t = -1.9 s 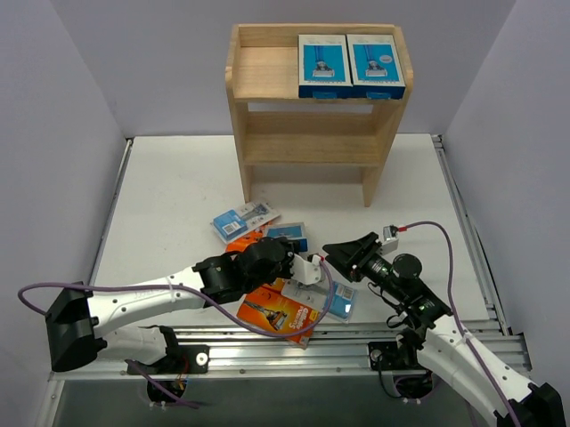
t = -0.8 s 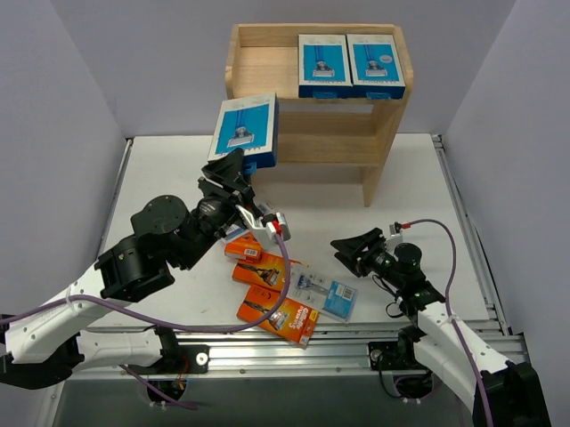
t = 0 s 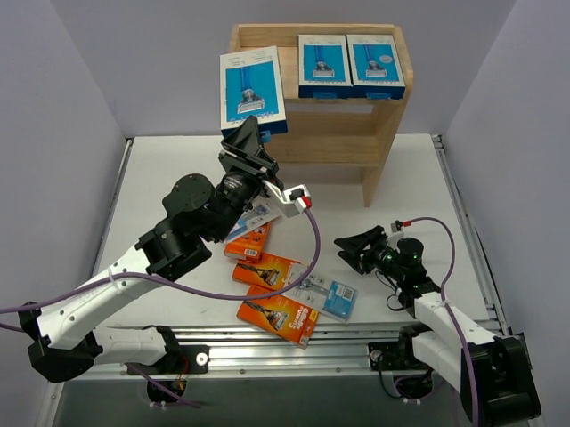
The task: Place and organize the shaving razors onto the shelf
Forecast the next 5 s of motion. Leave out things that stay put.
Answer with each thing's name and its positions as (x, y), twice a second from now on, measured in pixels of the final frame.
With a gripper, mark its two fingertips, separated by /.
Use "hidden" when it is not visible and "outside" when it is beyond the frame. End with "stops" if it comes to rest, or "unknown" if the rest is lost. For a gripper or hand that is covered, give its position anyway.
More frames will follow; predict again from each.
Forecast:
blue razor box: (253, 93) (256, 91) (263, 86) (270, 93) (272, 92) (270, 82) (272, 72) stops
robot's left gripper: (255, 118)/(259, 131) (259, 115)/(263, 127) (266, 110)/(268, 123) (276, 117)/(277, 130) (273, 109)/(275, 122) (271, 99)/(273, 112) (276, 89)/(277, 102) (277, 85)/(278, 98) (279, 81)/(282, 103) (269, 73)/(278, 102) (230, 49)/(262, 79)
robot's right gripper: (336, 242)/(338, 250) (336, 242)/(338, 251) (337, 241)/(339, 250) (341, 240)/(343, 249) (342, 239)/(344, 248) (344, 234)/(347, 243) (345, 233)/(347, 242) (348, 232)/(349, 242) (348, 231)/(350, 242) (349, 230)/(353, 241) (351, 230)/(355, 241)

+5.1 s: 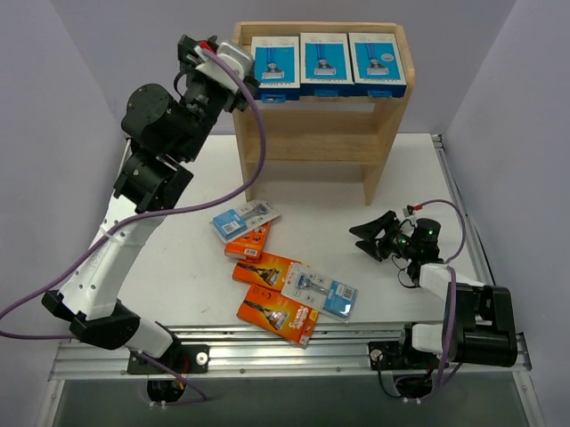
robot's left gripper: (216, 39)/(254, 63) (223, 70)/(246, 77) (232, 92)/(246, 97) (235, 88)/(246, 93) (240, 88)/(250, 93) (243, 89)/(252, 93) (248, 92)/(256, 96) (247, 86)/(255, 90) (247, 84)/(257, 89) (244, 82)/(262, 91) (237, 81)/(264, 95)

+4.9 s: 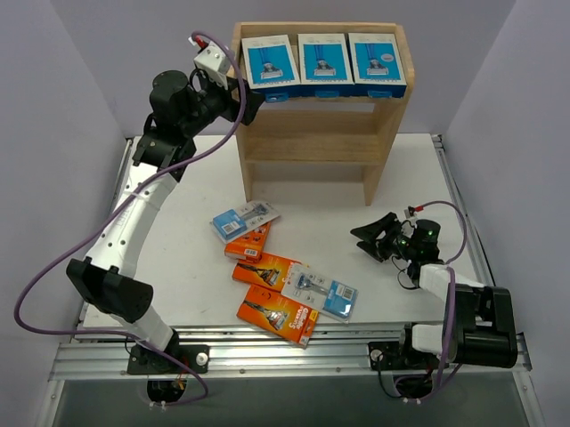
robot's left gripper: (238, 81)/(264, 95) (214, 79)/(245, 91) (197, 116)/(226, 118) (203, 182)/(231, 182) (204, 198)/(235, 203) (207, 207)/(238, 216) (208, 208)/(240, 217) (209, 209)/(241, 218) (210, 209)/(242, 219) stops
robot's right gripper: (352, 232)/(357, 242) (353, 234)/(357, 244) (330, 175)/(336, 180) (279, 147)/(285, 152) (259, 118)/(264, 123) (251, 110)/(255, 115) (262, 102)/(266, 107) (275, 96)/(277, 100) (278, 89)/(279, 92) (276, 89)/(276, 90) (269, 89)/(269, 89)

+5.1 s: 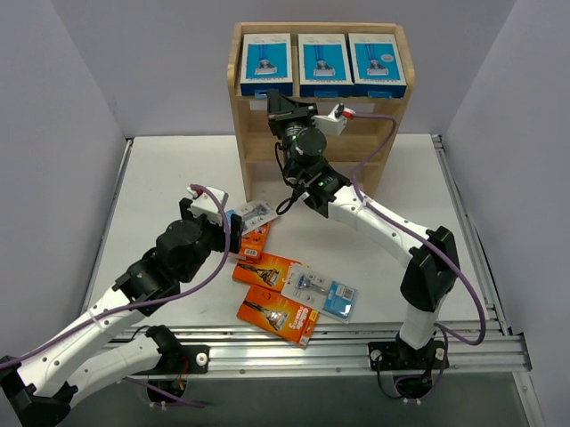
robot's left gripper: (212, 212)/(244, 222) (213, 213)/(245, 223) (214, 213)/(245, 224) (214, 213)/(245, 224) (214, 214)/(245, 225) (214, 214)/(246, 225) (212, 213)/(244, 224) (204, 211)/(236, 222) (196, 210)/(232, 219) stops
robot's right gripper: (271, 88)/(271, 88) (278, 86)/(278, 86) (279, 89)/(279, 89) (279, 89)/(279, 89) (279, 87)/(280, 91) (279, 85)/(281, 92) (277, 92)/(283, 109) (292, 86)/(300, 106) (319, 154)/(335, 168) (314, 240)/(333, 247) (319, 273)/(339, 274)

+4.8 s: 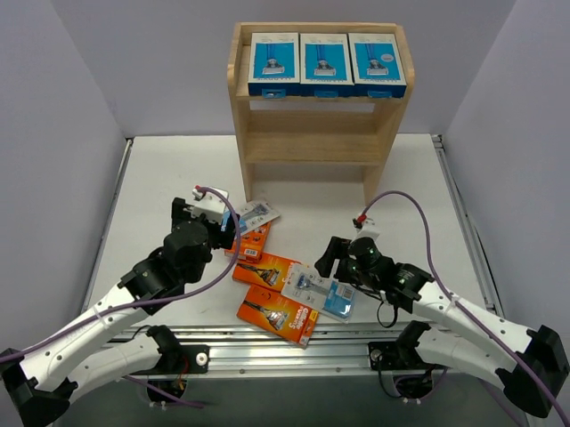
clear and blue razor blister pack: (320, 292) (320, 292) (320, 292) (325, 288) (334, 274) (337, 266) stops
robot's left gripper: (193, 209)/(228, 218) (183, 203)/(214, 209) (174, 201)/(210, 207) (176, 202)/(212, 209) (179, 202)/(214, 209) (181, 203)/(217, 211) (182, 205)/(218, 213) (183, 205)/(220, 214) stops
robot's right gripper: (316, 265)/(335, 268) (320, 277)/(340, 277) (308, 282)/(326, 279) (308, 289)/(326, 285) (325, 262)/(337, 264) (332, 235)/(340, 238) (306, 269)/(313, 271) (300, 270)/(307, 272) (299, 272)/(306, 274) (299, 272)/(302, 273) (299, 270)/(299, 271)

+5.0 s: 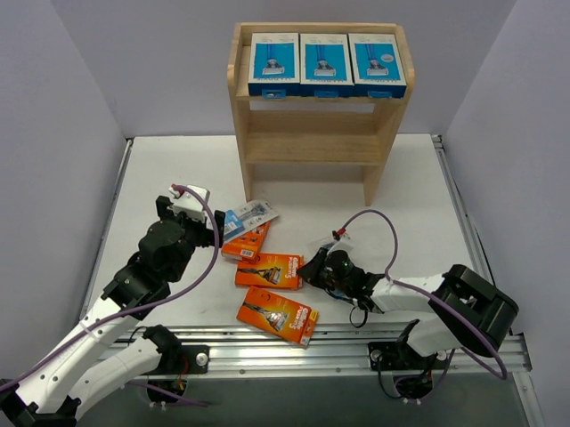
orange razor box: (270, 271) (280, 263) (292, 259) (301, 255) (307, 256) (309, 258) (309, 258) (308, 258) (315, 246) (325, 211) (343, 173)
robot's right gripper: (298, 271)/(299, 271) (307, 256)/(307, 256) (318, 255)/(318, 255) (312, 233)/(312, 233) (318, 243)/(318, 243) (313, 243)/(313, 243) (314, 243)/(315, 243) (308, 244)/(308, 244) (321, 238)/(321, 238) (341, 207)/(341, 207) (358, 150)/(358, 150)

